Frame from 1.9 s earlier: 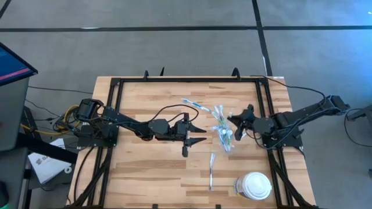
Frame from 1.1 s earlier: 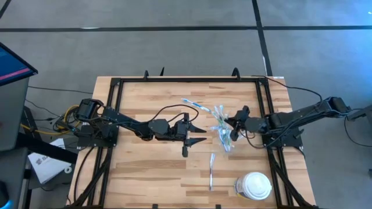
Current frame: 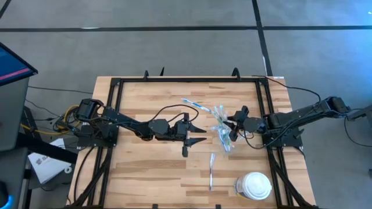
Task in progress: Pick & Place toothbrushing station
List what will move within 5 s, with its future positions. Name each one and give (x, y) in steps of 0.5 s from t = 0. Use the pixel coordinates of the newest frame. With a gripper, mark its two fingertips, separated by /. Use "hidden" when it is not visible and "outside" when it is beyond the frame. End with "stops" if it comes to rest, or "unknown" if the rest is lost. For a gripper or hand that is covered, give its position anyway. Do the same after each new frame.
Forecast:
robot's left gripper: (207, 132)/(207, 138) (207, 132)/(207, 138) (206, 125)/(206, 131) (197, 107)/(198, 112) (187, 98)/(189, 102) (182, 94)/(184, 98) (186, 94)/(187, 98) (186, 99)/(187, 103) (184, 96)/(184, 101) stops
robot's right gripper: (223, 121)/(225, 118) (222, 121)/(225, 115) (225, 118)/(228, 112) (228, 116)/(230, 109) stops

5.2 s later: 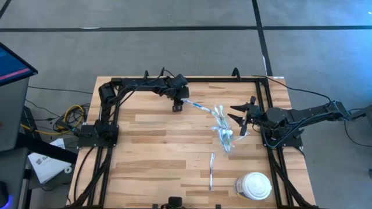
blue and white wrapped toothbrush: (196, 105) (197, 105) (197, 106) (198, 106) (198, 105) (198, 104) (196, 102) (195, 101) (196, 103) (198, 108) (201, 119)
robot's left gripper: (183, 98)/(183, 103) (181, 101)/(181, 105) (182, 101)/(182, 104) (182, 98)/(183, 101) (184, 97)/(185, 100) (186, 99)/(186, 100) (182, 100)/(182, 100) (185, 92)/(185, 92) (188, 90)/(188, 90) (196, 99)/(196, 99) (201, 112)/(201, 112)
robot's right gripper: (228, 114)/(230, 107) (228, 114)/(230, 107) (228, 114)/(230, 107) (228, 114)/(230, 107) (228, 114)/(230, 107) (228, 113)/(230, 107) (228, 113)/(230, 107) (227, 114)/(229, 108) (225, 114)/(227, 108) (224, 113)/(226, 108) (219, 117)/(220, 111)

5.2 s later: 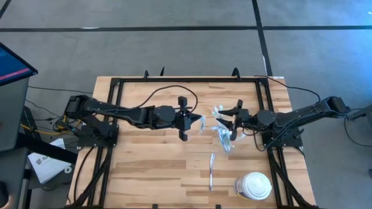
blue and white wrapped toothbrush: (202, 124) (202, 129) (202, 129) (203, 128) (203, 129) (208, 131) (220, 137) (229, 138) (231, 139) stops
robot's left gripper: (201, 116)/(201, 116) (201, 121)/(201, 121) (201, 121)/(201, 121) (201, 121)/(201, 121) (201, 121)/(201, 121) (195, 117)/(196, 120) (191, 125)/(191, 127) (189, 136)/(189, 138) stops
robot's right gripper: (217, 118)/(218, 112) (209, 128)/(209, 122) (200, 131)/(201, 125) (201, 130)/(201, 125) (201, 128)/(201, 127) (206, 130)/(206, 130) (219, 135)/(219, 135) (229, 134)/(229, 134) stops

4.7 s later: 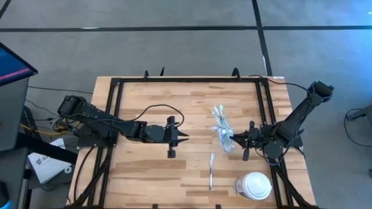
robot's right gripper: (230, 136)/(230, 136) (230, 137)/(230, 137) (229, 139)/(229, 139) (228, 140)/(228, 139) (228, 142)/(229, 138) (228, 143)/(229, 136) (226, 144)/(228, 135) (226, 144)/(227, 136) (223, 162)/(221, 155) (218, 167)/(219, 161) (212, 167)/(215, 164)

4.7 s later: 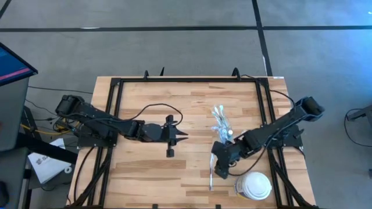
purple and white wrapped toothbrush: (212, 171) (212, 171) (212, 171) (212, 171) (212, 171) (211, 171) (209, 171) (208, 167) (210, 159) (212, 150) (218, 140)
robot's right gripper: (215, 168)/(217, 162) (210, 171)/(214, 169) (209, 177)/(212, 175) (210, 173)/(214, 171) (210, 174)/(214, 172) (211, 172)/(212, 172) (211, 172)/(211, 172) (209, 168)/(209, 168) (209, 162)/(209, 162) (213, 155)/(213, 155) (219, 144)/(219, 144)

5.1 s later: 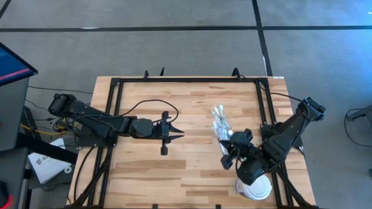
purple and white wrapped toothbrush: (220, 138) (226, 132) (230, 125) (229, 119) (232, 114) (236, 109) (236, 110) (230, 115) (225, 113) (220, 113) (221, 109)
robot's right gripper: (220, 142)/(220, 142) (228, 134)/(228, 134) (232, 127)/(232, 127) (231, 123)/(231, 123) (234, 117)/(234, 117) (237, 112)/(237, 112) (237, 113)/(237, 113) (233, 118)/(233, 118) (228, 116)/(228, 116) (224, 115)/(224, 115) (225, 111)/(225, 111)

